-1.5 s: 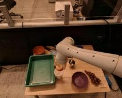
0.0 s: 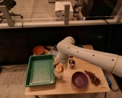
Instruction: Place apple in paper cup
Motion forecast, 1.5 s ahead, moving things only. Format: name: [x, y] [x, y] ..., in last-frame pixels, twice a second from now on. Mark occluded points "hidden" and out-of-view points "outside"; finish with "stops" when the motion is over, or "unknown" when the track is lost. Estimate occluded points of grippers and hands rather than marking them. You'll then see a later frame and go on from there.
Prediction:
red and yellow apple: [60, 68] [59, 74] stops

